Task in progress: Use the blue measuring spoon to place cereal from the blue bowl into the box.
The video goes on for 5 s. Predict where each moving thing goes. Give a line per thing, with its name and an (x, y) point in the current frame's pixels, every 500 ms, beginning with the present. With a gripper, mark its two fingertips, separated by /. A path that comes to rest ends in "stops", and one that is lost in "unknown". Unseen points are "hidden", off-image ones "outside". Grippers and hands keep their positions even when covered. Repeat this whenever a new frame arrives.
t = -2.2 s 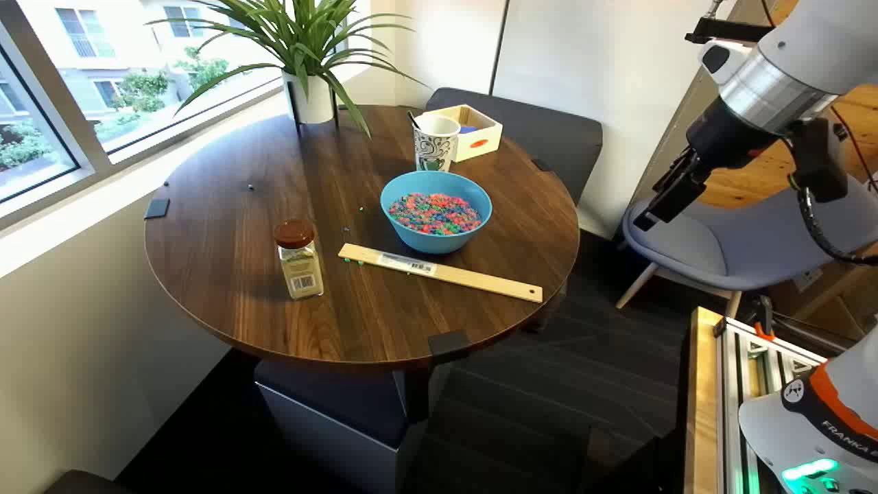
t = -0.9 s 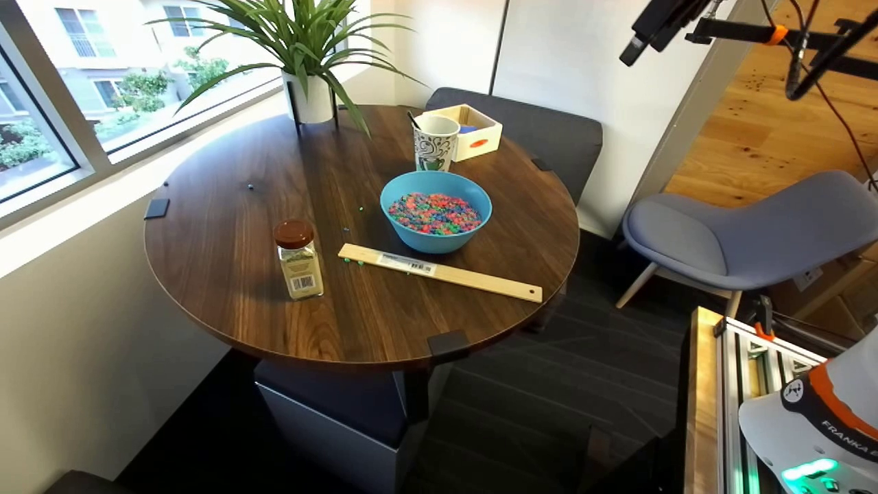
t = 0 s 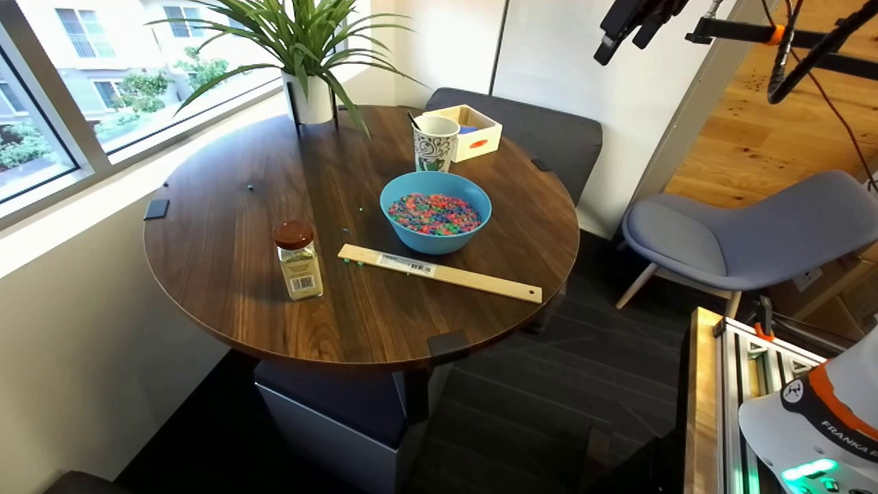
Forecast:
gripper: (638, 43)/(603, 59) (583, 51)/(532, 81) (544, 63)/(493, 91) (479, 75)/(427, 94) (452, 74)/(408, 98) (441, 78)/(397, 102) (442, 98)/(403, 125) (440, 119)/(416, 135) (432, 116)/(403, 134) (421, 114)/(393, 130) (422, 110)/(397, 124)

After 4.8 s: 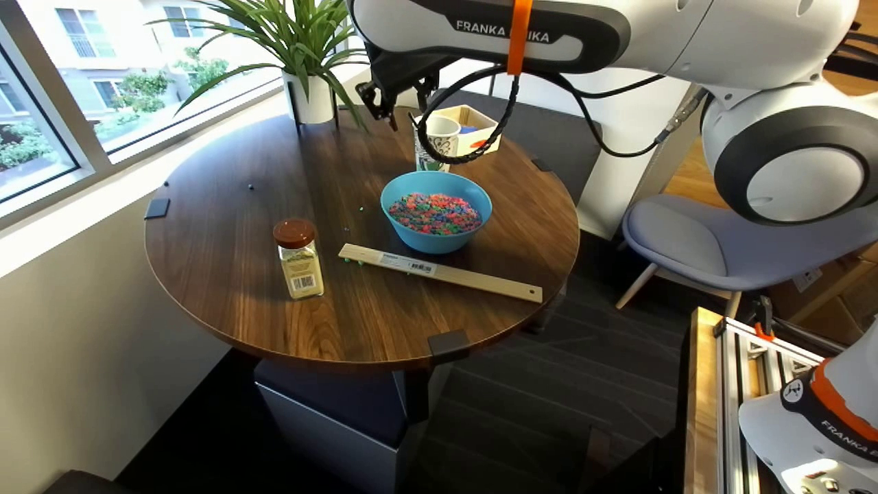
blue measuring spoon: (428, 144) (428, 144) (428, 144) (428, 144) (427, 143) (429, 117) (422, 100) (415, 92) (416, 106) (437, 128) (419, 143)
gripper: (423, 109)/(396, 124) (425, 112)/(402, 125) (429, 115)/(410, 127) (425, 117)/(412, 126) (421, 116)/(417, 119) (423, 86)/(419, 89) (439, 45)/(435, 47) (417, 42)/(411, 42) (416, 67)/(410, 67) (447, 80)/(442, 82) (426, 102)/(420, 103)

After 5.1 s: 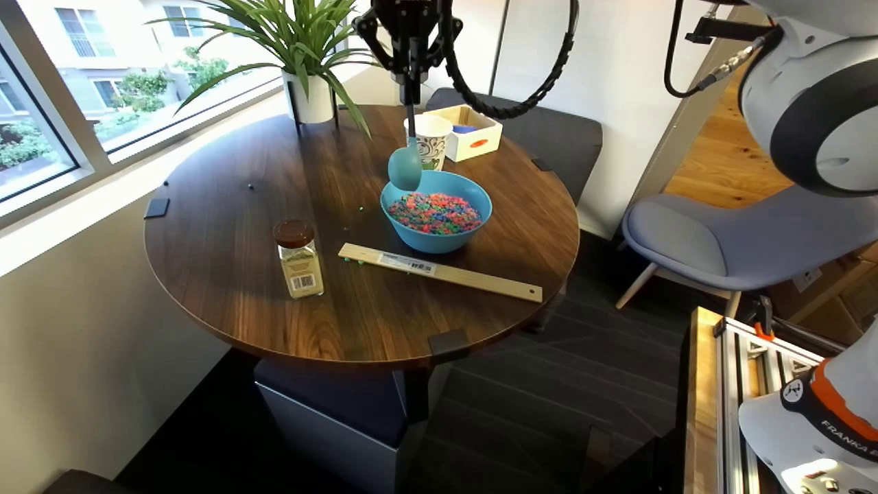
blue measuring spoon: (407, 145) (418, 131) (428, 128) (439, 139) (417, 139) (402, 140) (409, 161) (414, 178) (417, 189) (438, 179) (435, 183)
gripper: (414, 102)/(408, 102) (425, 90)/(420, 91) (430, 87)/(426, 87) (443, 101)/(439, 101) (415, 99)/(410, 99) (411, 98)/(405, 98) (424, 129)/(420, 130) (412, 141)/(407, 141) (420, 155)/(416, 156) (434, 143)/(430, 145) (428, 148)/(425, 151)

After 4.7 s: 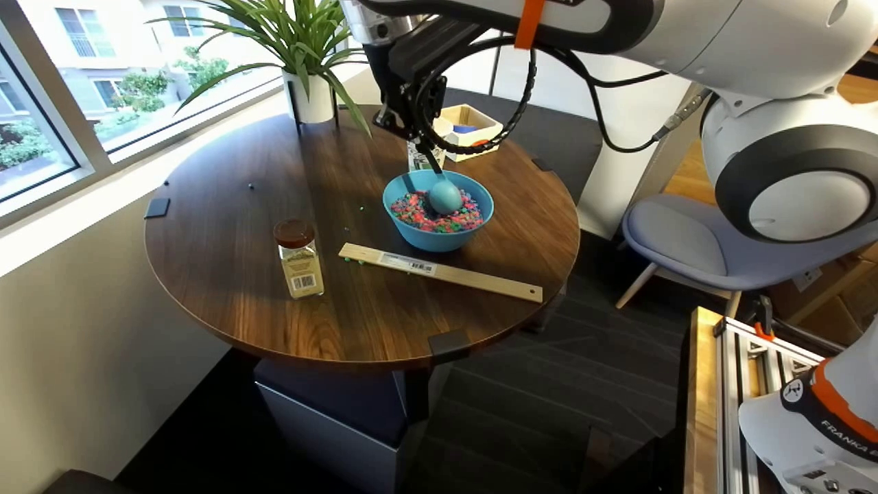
blue measuring spoon: (438, 180) (434, 186) (420, 196) (417, 202) (424, 193) (431, 188) (429, 174) (426, 155) (428, 123) (435, 89) (441, 70)
gripper: (429, 147)/(426, 150) (427, 150)/(423, 153) (407, 167)/(404, 171) (403, 175)/(400, 180) (409, 168)/(407, 173) (409, 164)/(407, 169) (401, 155)/(400, 161) (394, 138)/(393, 144) (396, 98)/(396, 105) (403, 53)/(402, 60) (409, 29)/(408, 35)

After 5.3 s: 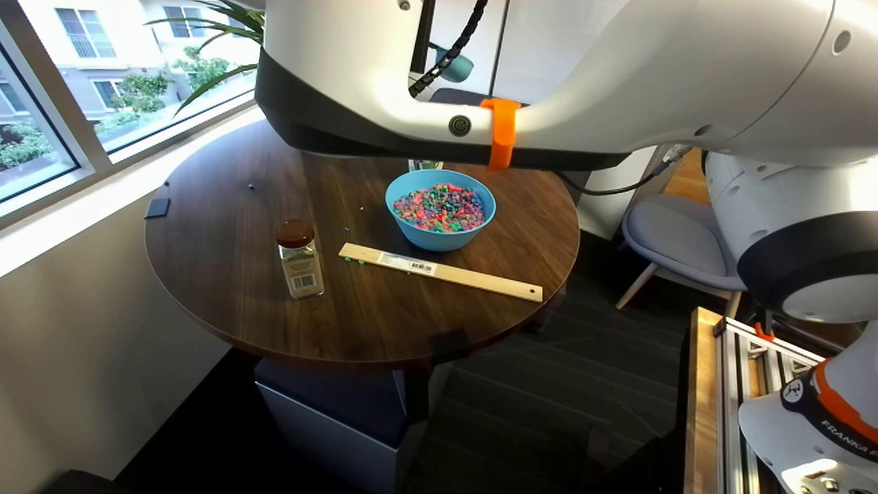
blue measuring spoon: (444, 59) (465, 29) (485, 16) (489, 20) (487, 21) (487, 21) hidden hidden hidden hidden hidden
gripper: (411, 27)/(410, 33) outside outside (462, 1)/(462, 6) (462, 1)/(462, 7) (462, 1)/(462, 7) (460, 1)/(460, 7) (455, 10)/(456, 15) (463, 26)/(463, 30) (465, 28)/(465, 33) (458, 33)/(458, 38)

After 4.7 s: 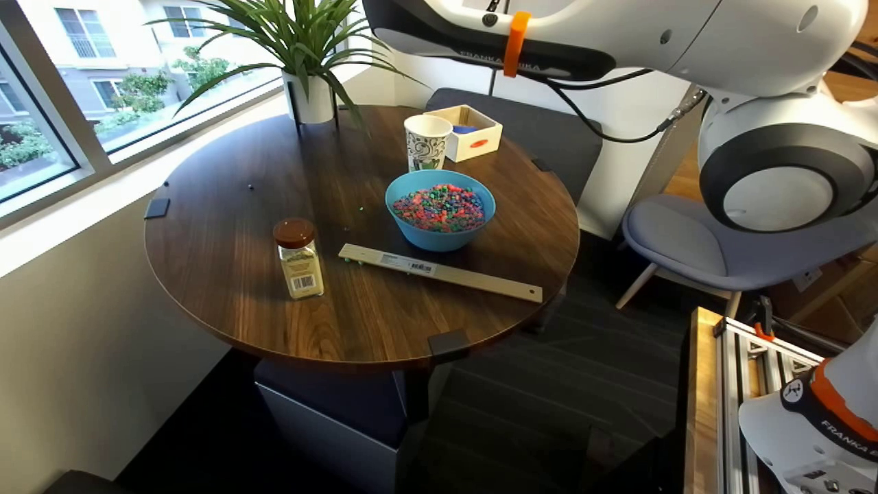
blue measuring spoon: hidden (472, 67) (474, 75) (471, 86) (470, 88) (471, 87) (472, 86) (473, 82) (482, 82) (486, 82) (458, 66)
gripper: (464, 29)/(464, 33) (452, 41)/(452, 45) (454, 59)/(455, 63) (452, 73)/(453, 76) (448, 80)/(450, 82) (454, 79)/(457, 81) (456, 75)/(459, 76) (458, 72)/(461, 73) (461, 71)/(465, 72) (475, 78)/(478, 79) (436, 54)/(440, 55)

